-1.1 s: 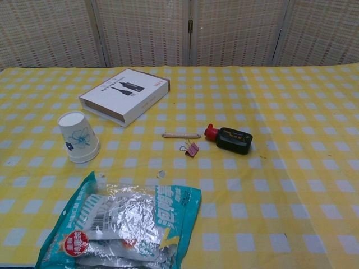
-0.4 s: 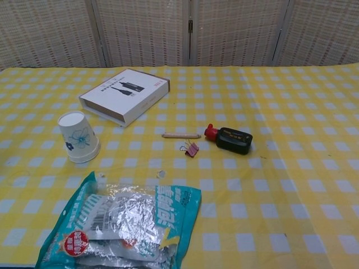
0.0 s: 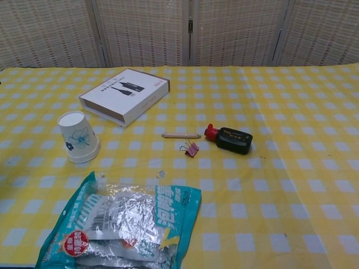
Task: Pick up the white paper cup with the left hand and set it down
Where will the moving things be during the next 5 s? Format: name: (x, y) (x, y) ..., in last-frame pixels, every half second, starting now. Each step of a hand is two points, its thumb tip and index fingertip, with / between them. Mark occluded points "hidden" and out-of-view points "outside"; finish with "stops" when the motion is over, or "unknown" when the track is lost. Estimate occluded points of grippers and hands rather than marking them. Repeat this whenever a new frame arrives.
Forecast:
white paper cup with blue flowers: (78, 136) (78, 136) (78, 136) (78, 136) (78, 136) (78, 134) (77, 126) (74, 111) (70, 110) (62, 113) (66, 119)
white paper cup with blue flowers: (80, 139) (80, 139) (80, 139) (80, 139) (80, 139) (80, 138) (79, 130) (77, 115) (72, 114) (64, 117) (68, 123)
left robot hand: (0, 128)/(1, 83) (42, 132)/(80, 92) (58, 127)/(92, 100) (66, 128)/(92, 110) (66, 129)/(89, 113) (65, 127)/(86, 113) (61, 119)/(82, 104) (55, 103)/(76, 87) (50, 102)/(70, 86) (44, 106)/(63, 90) (47, 111)/(65, 96)

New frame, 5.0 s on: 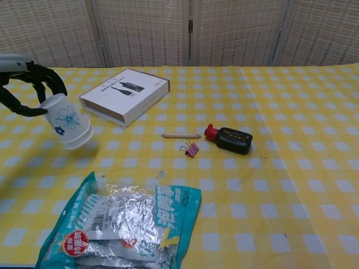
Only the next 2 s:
white paper cup with blue flowers: (66, 119) (49, 109) (28, 97) (14, 112) (24, 129)
white paper cup with blue flowers: (68, 123) (64, 134) stops
left robot hand: (47, 111)/(65, 96) (33, 104)/(52, 88) (13, 90)/(29, 74) (1, 106)/(16, 91) (11, 125)/(29, 109)

